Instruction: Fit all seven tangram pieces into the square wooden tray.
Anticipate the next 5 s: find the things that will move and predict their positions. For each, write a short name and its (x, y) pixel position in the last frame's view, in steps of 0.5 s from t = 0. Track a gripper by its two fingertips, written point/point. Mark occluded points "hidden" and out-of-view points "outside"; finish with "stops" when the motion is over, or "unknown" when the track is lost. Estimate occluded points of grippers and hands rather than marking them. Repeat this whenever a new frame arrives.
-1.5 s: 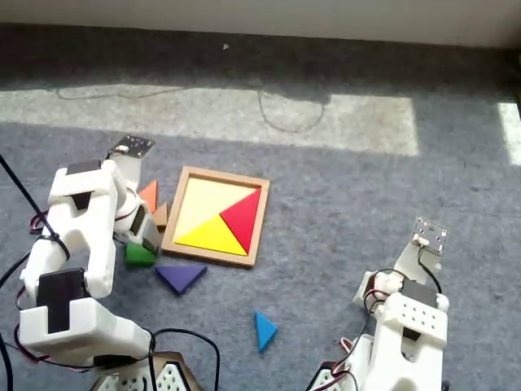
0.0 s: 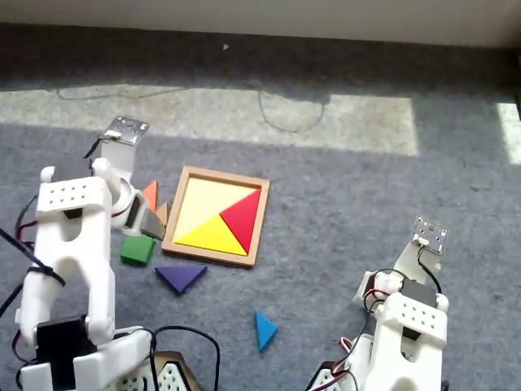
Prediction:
green square piece: (138, 248) (135, 248) (133, 248) hidden hidden hidden (208, 204) (208, 204) hidden hidden (208, 204)
left gripper: (126, 229)/(162, 239) (125, 238)/(154, 246) (123, 247)/(146, 254) (152, 210)/(175, 220) (184, 191)/(204, 203) (192, 193)/(213, 207) (199, 195)/(222, 212) (204, 206)/(230, 234) (222, 240)/(244, 272) (234, 276)/(252, 303) (248, 304)/(262, 326)

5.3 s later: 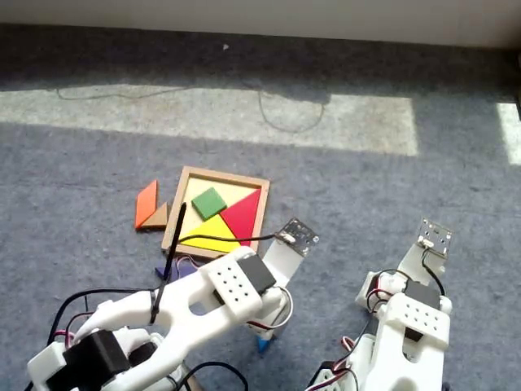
small blue triangle: (265, 331) (263, 329) hidden hidden hidden hidden hidden hidden hidden (236, 191) (235, 191)
left gripper: (254, 319)/(267, 339) (253, 322)/(263, 345) (251, 325)/(257, 347) (256, 293)/(267, 309) (259, 291)/(279, 312) (260, 292)/(278, 311) (265, 287)/(281, 300) (241, 245)/(256, 260) (221, 197)/(227, 213) (227, 194)/(234, 217) (202, 196)/(210, 210)

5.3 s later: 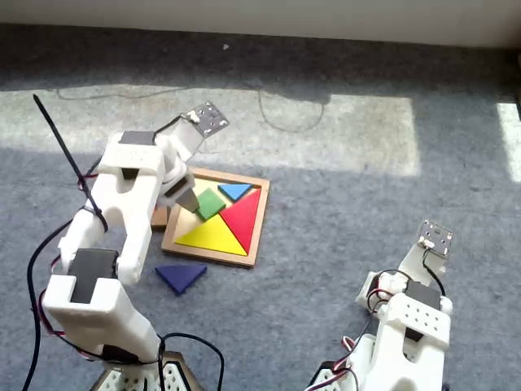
green square piece: (208, 204) (221, 196) stops
orange parallelogram: hidden hidden hidden hidden (142, 204) (139, 202) (151, 203) (169, 211) (186, 218) stops
left gripper: (184, 200)/(196, 212) (198, 196)/(210, 206) (175, 197)/(193, 206) (153, 198)/(177, 207) (135, 199)/(164, 207) (132, 198)/(152, 204) (144, 191)/(165, 198) (162, 201)/(183, 207) (180, 211)/(201, 217) (163, 202)/(194, 209) (146, 212)/(175, 220)

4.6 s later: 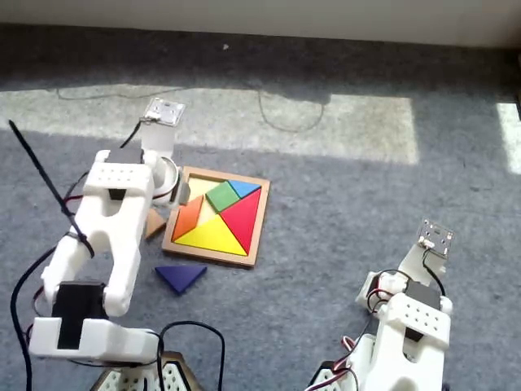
small brown triangle: (155, 223) (155, 224) (153, 224) (145, 213) (144, 215) (147, 213) (149, 211) (149, 209) (150, 204) (154, 199) (193, 211)
left gripper: (155, 198)/(186, 204) (144, 216)/(172, 224) (137, 222)/(162, 231) (126, 211)/(148, 218) (133, 218)/(158, 226) (139, 212)/(165, 220) (143, 209)/(168, 216) (143, 207)/(167, 214) (146, 202)/(166, 208) (152, 198)/(169, 203) (193, 210)/(212, 216)

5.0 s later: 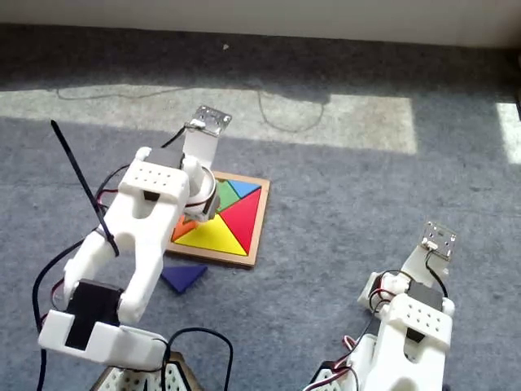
small brown triangle: (193, 211) hidden hidden hidden hidden hidden (205, 209) (205, 209) hidden hidden (204, 203)
purple triangle: (181, 276) (181, 276) (181, 276) (181, 276) (181, 276) (182, 275) (184, 272) (184, 270) (186, 267) hidden hidden
left gripper: (193, 210)/(212, 216) (199, 214)/(220, 222) (198, 216)/(225, 226) (188, 226)/(220, 236) (173, 255)/(199, 275) (166, 277)/(184, 303) (171, 277)/(188, 303) (175, 273)/(192, 299) (178, 262)/(193, 285) (169, 253)/(182, 271) (175, 229)/(188, 245)

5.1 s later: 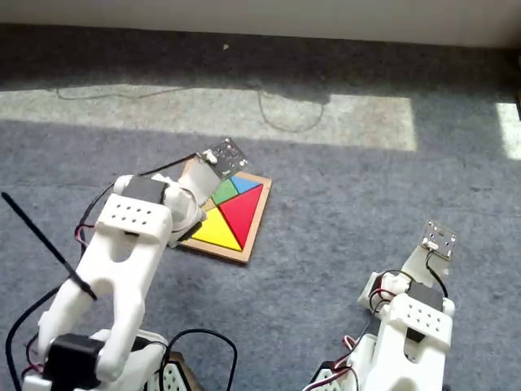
purple triangle: hidden hidden (196, 198) (196, 194) (196, 193) (203, 188) (202, 176) (201, 170) (198, 173) (194, 180) (188, 185)
left gripper: (177, 223)/(190, 239) (195, 193)/(208, 209) (196, 188)/(213, 205) (183, 174)/(198, 188) (181, 185)/(192, 199) (189, 197)/(197, 211) (194, 192)/(204, 204) (195, 173)/(207, 183) (192, 165)/(204, 174) (187, 169)/(197, 177) (184, 175)/(195, 182)

